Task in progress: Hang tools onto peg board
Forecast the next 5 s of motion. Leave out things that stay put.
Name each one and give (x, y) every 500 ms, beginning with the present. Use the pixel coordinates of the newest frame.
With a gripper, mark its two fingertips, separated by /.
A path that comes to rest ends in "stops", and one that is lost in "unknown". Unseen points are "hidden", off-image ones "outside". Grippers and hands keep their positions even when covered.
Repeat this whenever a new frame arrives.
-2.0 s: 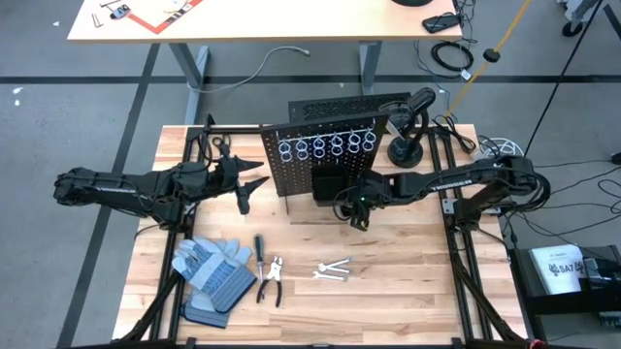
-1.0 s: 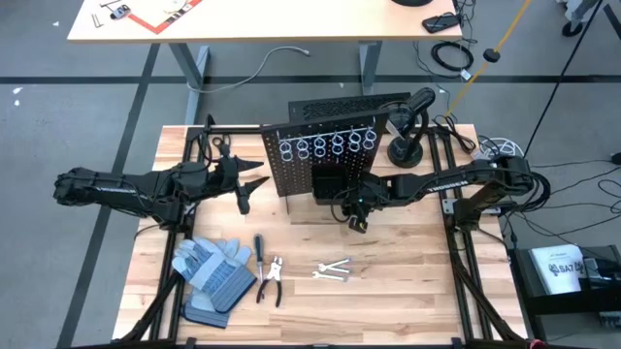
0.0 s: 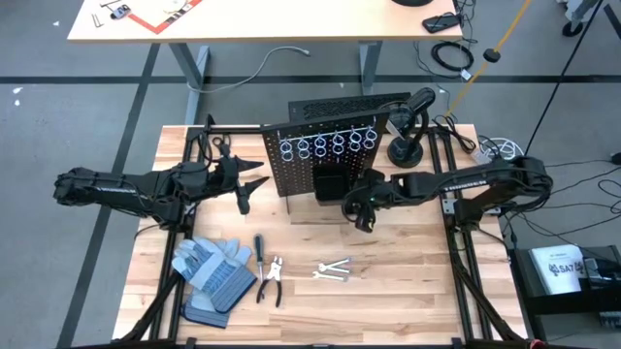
black pegboard with hooks: (325, 154) (325, 154) (325, 155) (325, 155) (325, 156) (325, 156) (330, 157) (338, 158) stops
black square bin: (331, 182) (331, 182) (331, 183) (331, 185) (332, 186) (332, 186) (337, 187) (345, 188) stops
small black cup: hidden hidden hidden hidden hidden (355, 201) (359, 201) (366, 201) stops
robot's left gripper: (264, 163)/(270, 177) (264, 163)/(270, 177) (264, 163)/(270, 177) (262, 155)/(269, 168) (267, 148)/(273, 161) (261, 149)/(268, 162) (267, 161)/(272, 174) (281, 173)/(284, 187) (259, 146)/(267, 157) (261, 156)/(267, 162) (262, 159)/(269, 165)
robot's right gripper: (350, 208)/(352, 199) (348, 211)/(352, 195) (352, 208)/(355, 195) (349, 210)/(353, 196) (350, 211)/(351, 196) (365, 206)/(366, 190) (379, 191)/(379, 188) (378, 181)/(378, 181) (394, 201)/(394, 201) (379, 206)/(379, 206) (368, 214)/(368, 211)

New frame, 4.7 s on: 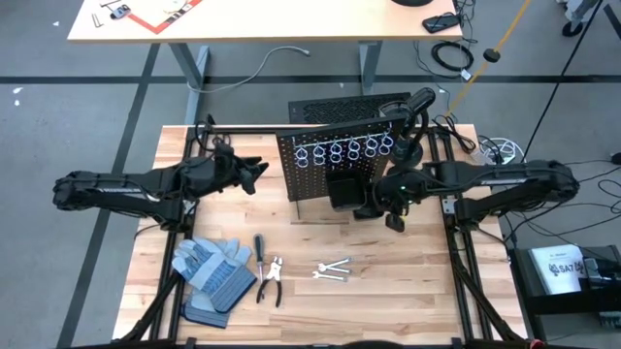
black pegboard with hooks: (339, 158) (335, 158) (331, 157) (331, 157) (330, 157) (327, 156) stops
black square bin: (346, 189) (342, 188) (338, 187) (338, 187) (337, 187) (334, 187) stops
small black cup: (368, 201) (364, 201) (360, 202) (360, 202) (359, 202) (357, 202) stops
robot's left gripper: (262, 158)/(269, 164) (261, 160)/(268, 166) (261, 160)/(269, 165) (262, 159)/(269, 164) (263, 159)/(269, 164) (263, 159)/(270, 164) (263, 159)/(270, 164) (263, 159)/(270, 164) (269, 166)/(269, 167) (287, 206)/(287, 207) (301, 220)/(302, 221)
robot's right gripper: (376, 209)/(376, 209) (364, 216)/(365, 209) (361, 213)/(364, 204) (357, 210)/(360, 200) (358, 213)/(362, 198) (355, 217)/(358, 202) (352, 216)/(357, 202) (352, 208)/(358, 195) (365, 184)/(369, 175) (367, 182)/(367, 182) (360, 212)/(360, 212)

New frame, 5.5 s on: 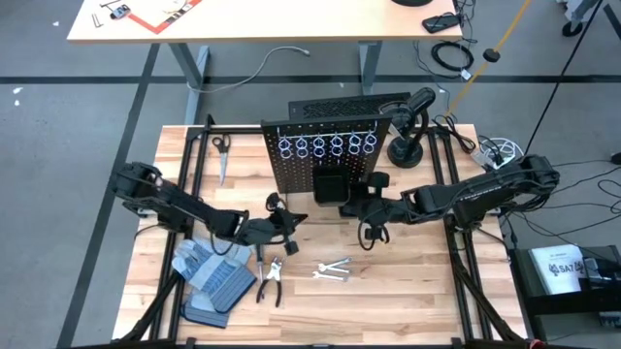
robot's left gripper: (308, 216)/(308, 217) (321, 197)/(322, 199) (325, 193)/(326, 195) stops
robot's right gripper: (354, 203)/(354, 203) (350, 204)/(350, 204) (350, 204)/(350, 204) (351, 208)/(351, 207) (349, 211)/(350, 202) (347, 213)/(350, 201) (347, 210)/(350, 197) (348, 211)/(350, 198) stops

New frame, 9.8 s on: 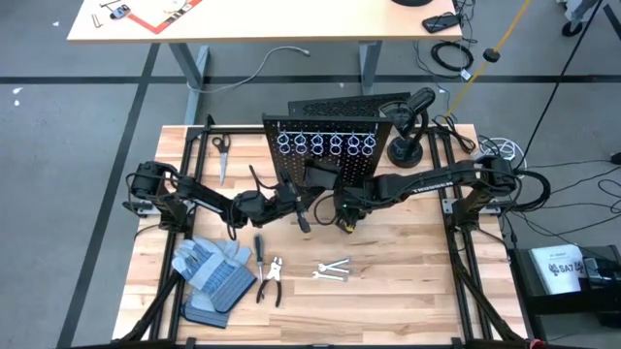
black square bin: (321, 174) (320, 173) (320, 172) (318, 173) (313, 175) (310, 176) (308, 176) (308, 177) (310, 179) (319, 181) (324, 184)
robot's right gripper: (344, 214)/(352, 202) (342, 218)/(349, 205) (343, 212)/(350, 201) (347, 199)/(353, 190) (347, 208)/(351, 198) (342, 211)/(346, 202) (342, 211)/(344, 206) (342, 210)/(344, 205) (343, 207)/(345, 202) (344, 207)/(346, 202) (348, 210)/(349, 204)

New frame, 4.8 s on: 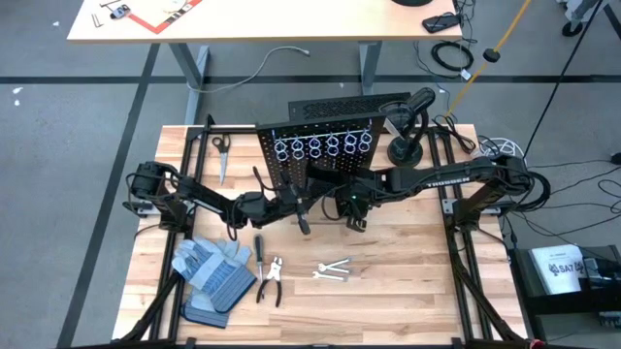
robot's left gripper: (325, 191)/(326, 193) (326, 203)/(326, 205) (325, 206)/(325, 209) (324, 210)/(324, 212) (324, 205)/(324, 207) (324, 200)/(324, 202) stops
robot's right gripper: (347, 209)/(349, 203) (348, 211)/(349, 206) (350, 211)/(351, 205) (351, 211)/(352, 205) (351, 214)/(351, 208) (351, 215)/(352, 209) (361, 235)/(360, 229) (358, 251)/(357, 243) (355, 249)/(354, 235) (347, 211)/(348, 204) (342, 195)/(342, 195)

